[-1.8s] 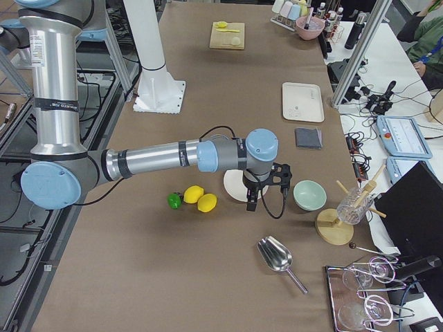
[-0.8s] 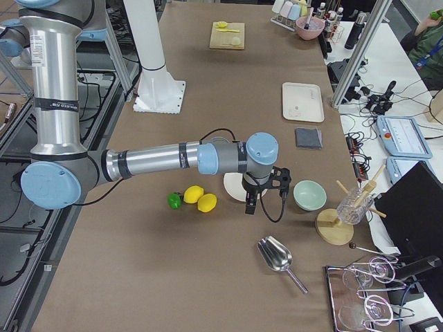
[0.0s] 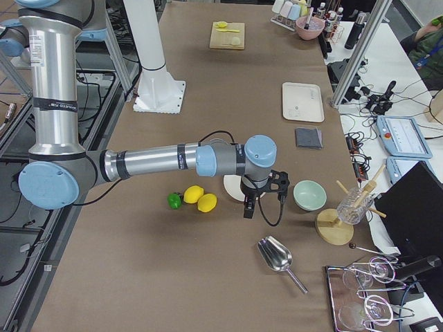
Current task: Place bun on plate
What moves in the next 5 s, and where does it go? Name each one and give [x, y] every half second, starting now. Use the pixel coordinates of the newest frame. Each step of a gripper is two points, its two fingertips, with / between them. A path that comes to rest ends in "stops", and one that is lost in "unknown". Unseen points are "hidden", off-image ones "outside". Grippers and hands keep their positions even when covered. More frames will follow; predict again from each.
robot's right gripper: [250, 191]/[248, 213] [248, 192]/[246, 214] [248, 191]/[246, 214] [249, 190]/[247, 212] [251, 187]/[249, 209] [253, 183]/[252, 206] [262, 165]/[264, 186] [267, 170]/[271, 190] [259, 187]/[262, 206] [247, 188]/[251, 207] [241, 192]/[245, 209]

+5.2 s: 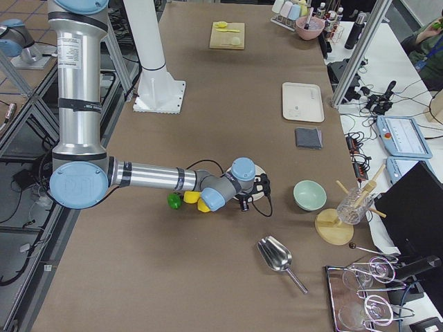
round cream plate: [246, 183] [240, 183] [247, 156] [256, 125] [253, 107] [245, 95] [239, 94] stops
robot's left gripper: outside outside outside outside outside outside [255, 3]/[255, 7] [250, 16]/[250, 20] [245, 24]/[245, 29] [238, 31]/[238, 37] [235, 34]/[235, 40]
robot's right gripper: [241, 195]/[244, 209] [243, 201]/[243, 203] [249, 198]/[249, 199] [263, 160]/[263, 161] [256, 112]/[256, 113] [244, 104]/[244, 104] [238, 104]/[238, 105] [237, 103]/[237, 106] [246, 91]/[244, 105] [258, 89]/[256, 105] [264, 89]/[262, 106]

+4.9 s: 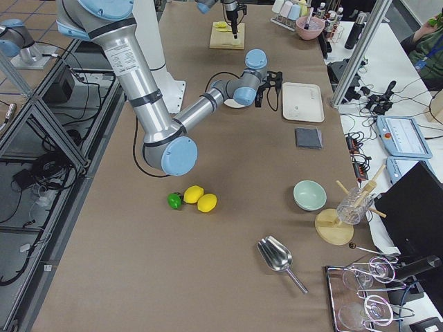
small pale bun: [235, 41] [235, 41] [235, 41] [235, 40] [238, 48] [242, 60] [242, 72] [242, 83] [241, 94] stops
robot's left gripper: [235, 34]/[235, 39] [236, 37]/[235, 43] [236, 40]/[236, 43] [237, 39]/[237, 40] [249, 40]/[249, 41] [249, 54]/[250, 55] [242, 78]/[243, 80] [243, 93]/[243, 95] [239, 93]/[239, 98] [247, 65]/[247, 72] [272, 17]/[272, 25]
robot's right gripper: [264, 89]/[262, 106] [265, 90]/[263, 107] [265, 91]/[263, 108] [265, 92]/[263, 108] [264, 93]/[263, 110] [263, 96]/[261, 113] [267, 109]/[265, 126] [270, 121]/[269, 138] [271, 126]/[270, 142] [267, 152]/[268, 171] [250, 190]/[252, 212]

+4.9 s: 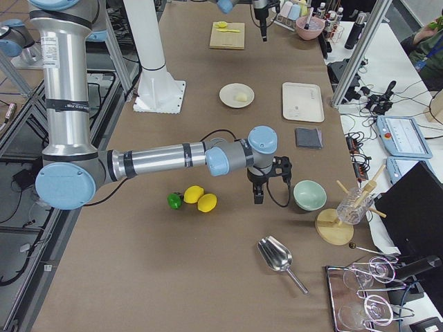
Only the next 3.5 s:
robot's left gripper: [270, 23]/[269, 32] outside/[275, 2] outside outside outside stops
robot's right gripper: [253, 186]/[254, 207] [243, 214]/[244, 238] [252, 212]/[252, 237] [257, 208]/[258, 234] [254, 210]/[254, 236] stops

